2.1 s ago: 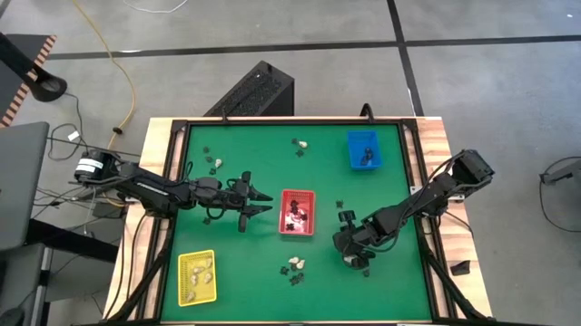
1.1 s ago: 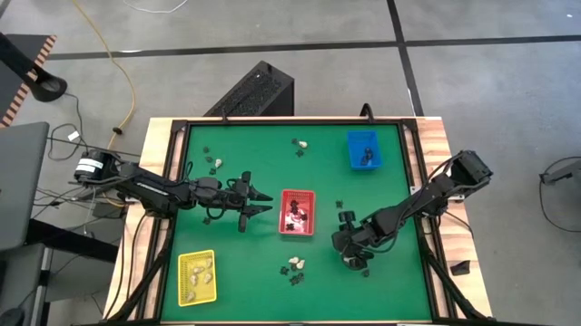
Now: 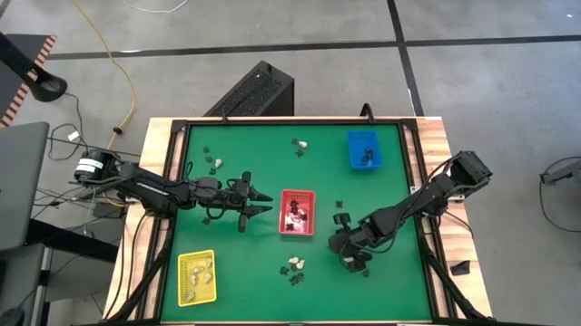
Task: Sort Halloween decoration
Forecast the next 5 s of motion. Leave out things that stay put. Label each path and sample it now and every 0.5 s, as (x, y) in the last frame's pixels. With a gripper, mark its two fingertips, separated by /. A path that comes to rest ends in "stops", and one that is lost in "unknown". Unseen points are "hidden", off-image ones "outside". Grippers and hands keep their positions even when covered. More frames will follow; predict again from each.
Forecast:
robot's right gripper: (335, 251)/(334, 245) (322, 246)/(320, 240) (322, 253)/(320, 240) (324, 251)/(323, 239) (327, 247)/(326, 240) (325, 247)/(324, 239) (332, 247)/(331, 239) stops

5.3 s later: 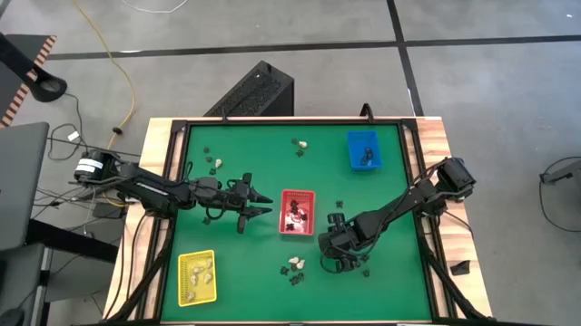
black toy spider: (357, 264) (357, 264) (357, 264) (357, 264) hidden hidden (320, 243) stops
robot's right gripper: (329, 250)/(328, 240) (324, 250)/(322, 239) (327, 254)/(322, 244) (326, 249)/(321, 240) (323, 242)/(321, 239) (318, 243)/(317, 239) (334, 217)/(334, 210) (339, 202)/(340, 196) (339, 200)/(341, 194) (340, 207)/(341, 202) (336, 199)/(336, 199)

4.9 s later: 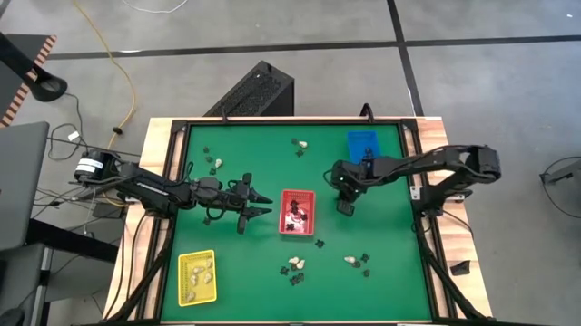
black toy spider: hidden (310, 205) (296, 212) stops
robot's left gripper: (273, 203)/(272, 210) (273, 203)/(272, 210) (273, 203)/(272, 210) (255, 201)/(256, 207) (219, 159)/(224, 162) (204, 145)/(213, 147) (202, 146)/(211, 147) (205, 149)/(212, 150) (205, 149)/(212, 151) (219, 150)/(225, 151) (219, 144)/(226, 146)
robot's right gripper: (338, 200)/(338, 200) (306, 201)/(306, 201) (302, 206)/(303, 199) (317, 209)/(316, 203) (326, 207)/(325, 201) stops

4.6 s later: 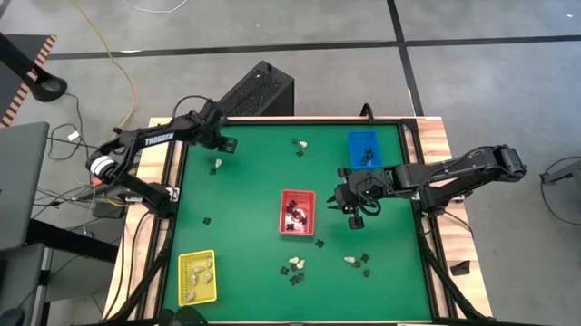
robot's left gripper: (219, 145)/(226, 147) (218, 144)/(225, 146) (224, 141)/(232, 143) (235, 139)/(242, 142) (243, 142)/(250, 145) (244, 145)/(250, 149) (248, 150)/(249, 151) (267, 149)/(268, 150) (244, 148)/(253, 154) (245, 152)/(254, 158) (245, 154)/(253, 159)
robot's right gripper: (328, 208)/(327, 203) (328, 208)/(327, 202) (328, 208)/(327, 202) (328, 208)/(327, 202) (328, 208)/(327, 203) (328, 208)/(327, 203) (332, 205)/(332, 200) (338, 202)/(338, 197) stops

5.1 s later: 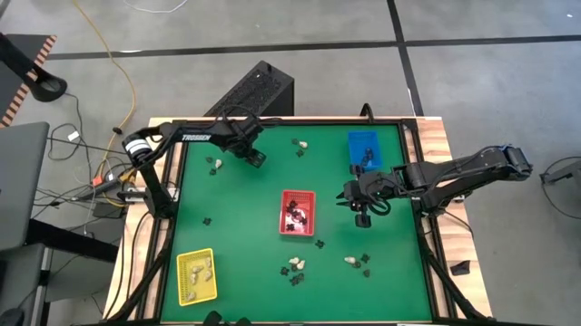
robot's left gripper: (245, 154)/(252, 159) (248, 156)/(250, 158) (301, 154)/(303, 157) (354, 153)/(355, 156) (362, 147)/(363, 151) (355, 141)/(359, 150) (307, 115)/(311, 125) (242, 129)/(249, 138) (211, 150)/(220, 154) (217, 159)/(225, 164) (218, 162)/(226, 166)
robot's right gripper: (337, 204)/(337, 199) (337, 204)/(337, 199) (338, 202)/(337, 196) (346, 194)/(347, 188) (351, 191)/(352, 185) (351, 191)/(352, 185) (350, 191)/(351, 185) (344, 207)/(345, 201) (327, 205)/(327, 199) stops

